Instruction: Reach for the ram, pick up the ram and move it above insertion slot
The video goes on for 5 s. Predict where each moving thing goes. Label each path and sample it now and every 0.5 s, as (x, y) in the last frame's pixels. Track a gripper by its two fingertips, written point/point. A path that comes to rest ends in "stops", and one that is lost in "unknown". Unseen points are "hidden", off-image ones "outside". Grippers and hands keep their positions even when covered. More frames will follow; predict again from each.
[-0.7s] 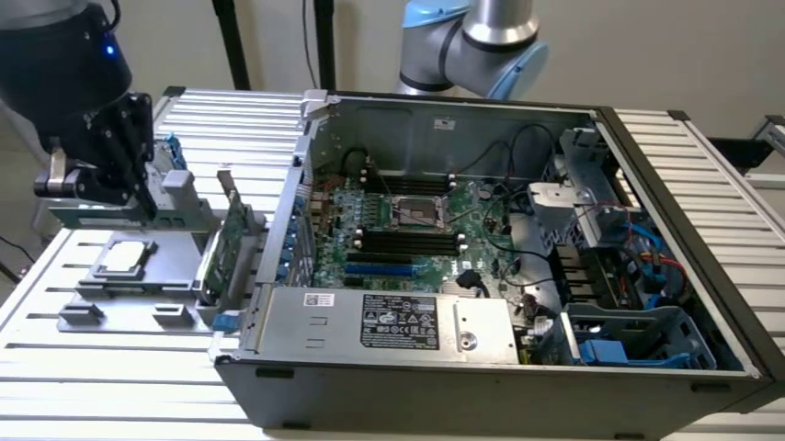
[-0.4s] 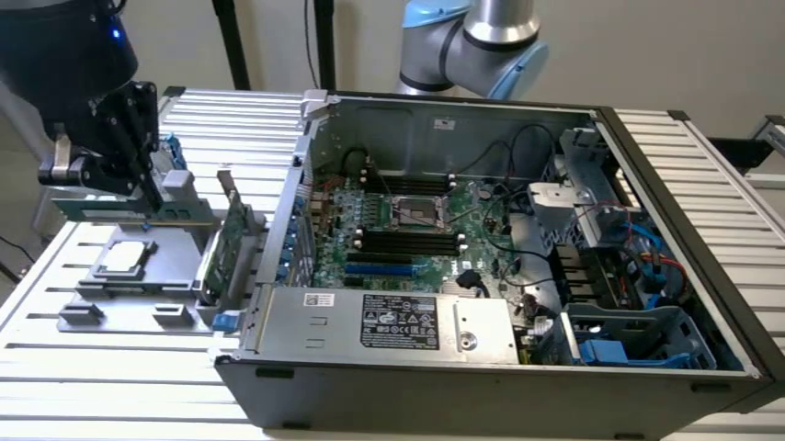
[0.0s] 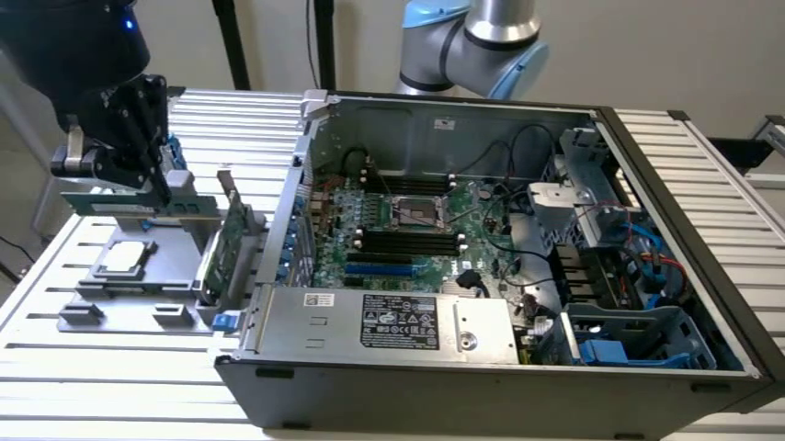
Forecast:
green RAM module: (141, 205) (156, 201) (171, 197) (186, 193) (201, 189) (215, 186) (230, 183) (244, 179) (259, 176) (273, 173) (288, 170)
gripper: (174, 202)/(174, 204) (189, 197)/(189, 199) (205, 193)/(204, 195) (220, 189)/(219, 191) (234, 185)/(234, 187) (249, 182)/(248, 183) (263, 178)/(263, 180) (278, 175)/(277, 177) (291, 172)/(291, 173) (305, 169)/(305, 170) (318, 166)/(318, 167)

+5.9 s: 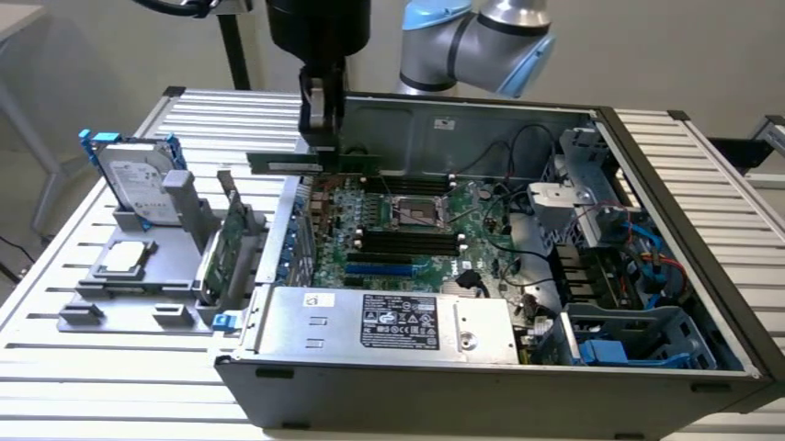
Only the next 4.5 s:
green RAM module: (314, 164) (334, 161) (354, 158) (370, 156) (382, 153) (391, 150) (402, 152) (411, 155) (418, 155) (423, 154)
gripper: (345, 161)/(345, 163) (364, 159)/(364, 161) (384, 157)/(384, 158) (401, 154)/(401, 155) (410, 150)/(410, 151) (417, 147)/(417, 149) (426, 150)/(426, 151) (436, 153)/(436, 154) (441, 153)/(441, 155) (447, 153)/(447, 154)

